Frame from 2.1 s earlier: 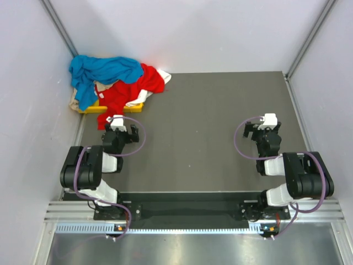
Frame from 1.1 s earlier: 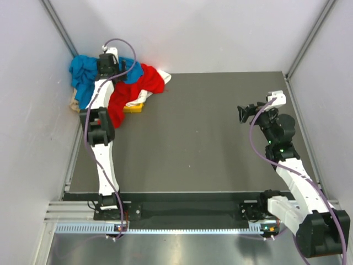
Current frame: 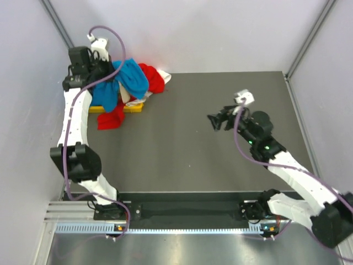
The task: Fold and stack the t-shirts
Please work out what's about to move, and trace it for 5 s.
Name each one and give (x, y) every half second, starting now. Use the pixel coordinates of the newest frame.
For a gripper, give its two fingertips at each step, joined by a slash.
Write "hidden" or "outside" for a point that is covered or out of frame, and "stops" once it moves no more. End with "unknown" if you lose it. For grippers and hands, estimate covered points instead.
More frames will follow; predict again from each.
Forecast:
blue t-shirt: (118, 83) (123, 102) (124, 105) (125, 105) (132, 101) (161, 109) (214, 135) (246, 152) (241, 150) (222, 155) (225, 154)
beige t-shirt: (108, 92) (107, 97) (107, 97) (107, 97) (113, 100) (115, 100) (108, 94) (103, 90) (103, 89) (99, 91) (98, 90)
robot's left gripper: (118, 73)/(118, 73) (134, 109)/(134, 109) (132, 110)/(137, 112) (127, 109)/(136, 112) (122, 106)/(132, 110) (105, 102)/(119, 105) (130, 109)/(144, 118) (138, 111)/(138, 111) (78, 70)/(93, 72) (105, 97)/(121, 99) (177, 137)/(183, 152)
robot's right gripper: (209, 114)/(224, 107) (158, 109)/(169, 106) (149, 120)/(155, 119) (152, 121)/(161, 119) (155, 120)/(155, 120) (200, 44)/(200, 44) (238, 92)/(238, 92) (233, 100)/(233, 100) (204, 104)/(204, 104) (164, 137)/(175, 127) (248, 148)/(260, 154)

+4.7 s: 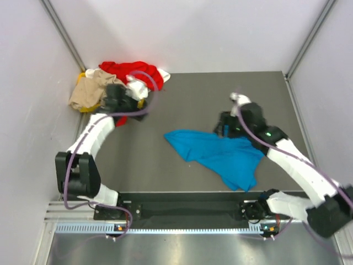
blue t-shirt: (223, 155) (227, 154) (228, 152) (224, 131) (204, 102) (194, 112) (203, 110) (202, 120) (200, 125) (204, 121) (211, 117)
robot's left gripper: (137, 108)/(148, 114) (182, 144)/(185, 161) (183, 153)/(184, 155) (161, 94)/(161, 94) (111, 64)/(111, 64) (117, 67)/(117, 67) (147, 70)/(147, 70) (152, 90)/(152, 90) (153, 96)/(153, 96) (147, 118)/(147, 118) (156, 130)/(156, 130)
robot's right gripper: (213, 131)/(225, 129) (249, 152)/(262, 159) (257, 154)/(257, 154) (275, 97)/(275, 97) (286, 84)/(286, 84) (265, 59)/(265, 59) (249, 48)/(249, 48) (243, 113)/(258, 118) (248, 153)/(253, 156) (260, 116)/(260, 116) (247, 83)/(257, 87)

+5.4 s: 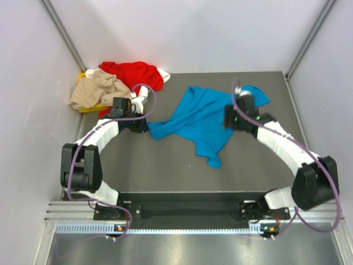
blue t-shirt: (210, 118) (209, 118) (198, 119) (196, 125) (202, 124) (210, 120) (218, 116) (204, 137) (201, 75) (206, 75) (204, 100)
robot's left gripper: (150, 130)/(150, 130) (147, 130)/(147, 130) (132, 125)/(132, 125) (126, 139)/(138, 145) (154, 153)/(155, 167) (154, 156)/(154, 159) (143, 107)/(143, 107) (131, 88)/(131, 88) (131, 41)/(131, 41) (137, 75)/(137, 75) (141, 139)/(141, 139)
robot's right gripper: (224, 124)/(236, 125) (212, 160)/(220, 160) (229, 148)/(229, 148) (254, 139)/(254, 139) (267, 138)/(267, 138) (266, 138)/(266, 138) (302, 114)/(302, 114) (281, 92)/(281, 92) (287, 29)/(287, 29) (290, 76)/(290, 76) (243, 164)/(243, 164)

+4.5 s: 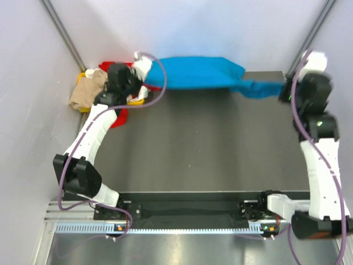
blue t-shirt: (207, 76) (203, 102) (201, 124) (201, 124) (209, 127) (209, 128) (209, 128) (208, 125) (207, 119) (206, 115) (205, 114)
robot's left gripper: (139, 83)/(139, 83) (141, 140)/(141, 140) (140, 146)/(140, 146) (140, 147)/(140, 147) (147, 151)/(147, 151) (147, 155)/(147, 155) (146, 154)/(146, 154) (147, 146)/(147, 146) (149, 134)/(149, 134) (148, 125)/(148, 125) (144, 121)/(148, 123)
robot's right gripper: (285, 86)/(285, 86) (241, 165)/(241, 165) (241, 152)/(256, 159) (254, 155)/(259, 159) (269, 160)/(269, 160) (263, 155)/(270, 167) (256, 173)/(256, 174) (263, 161)/(263, 161) (258, 135)/(258, 135) (255, 126)/(255, 126) (252, 118)/(256, 120)

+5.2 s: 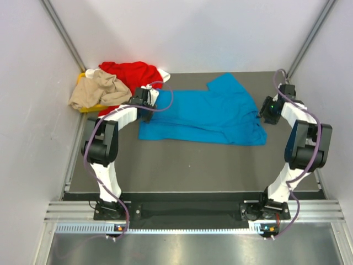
blue t-shirt: (205, 114) (205, 114) (206, 115) (207, 126) stops
robot's left gripper: (139, 115)/(147, 119) (141, 129)/(146, 135) (147, 134)/(147, 134) (148, 158)/(148, 158) (143, 141)/(147, 146) (147, 141)/(148, 142) (147, 141)/(147, 141) (146, 141)/(146, 141) (146, 141)/(146, 141) (144, 139)/(144, 139) (138, 133)/(143, 138)
robot's right gripper: (257, 117)/(264, 121) (257, 139)/(266, 144) (264, 143)/(265, 144) (268, 157)/(271, 160) (245, 126)/(251, 128) (213, 152)/(213, 152) (216, 146)/(217, 146) (219, 139)/(225, 138) (230, 145)/(231, 145) (231, 138)/(231, 138) (223, 137)/(231, 135)

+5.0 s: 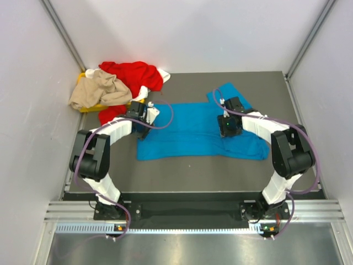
blue t-shirt: (205, 127) (205, 127) (205, 128) (206, 132) (203, 144) (203, 144) (203, 144) (203, 144) (203, 144) (203, 145) (201, 148)
robot's left gripper: (137, 132)/(144, 137) (140, 129)/(147, 137) (141, 153)/(146, 164) (143, 157)/(143, 157) (137, 166)/(140, 182) (126, 116)/(137, 120) (128, 120)/(138, 123) (132, 122)/(139, 124) (134, 124)/(141, 126) (138, 127)/(138, 127) (138, 126)/(138, 126)
robot's right gripper: (223, 136)/(231, 135) (270, 146)/(280, 151) (263, 154)/(268, 158) (271, 161)/(271, 161) (275, 163)/(279, 177) (257, 98)/(268, 102) (228, 101)/(237, 100) (231, 104)/(232, 104) (230, 102)/(239, 101) (231, 104)/(231, 104) (238, 111)/(238, 111)

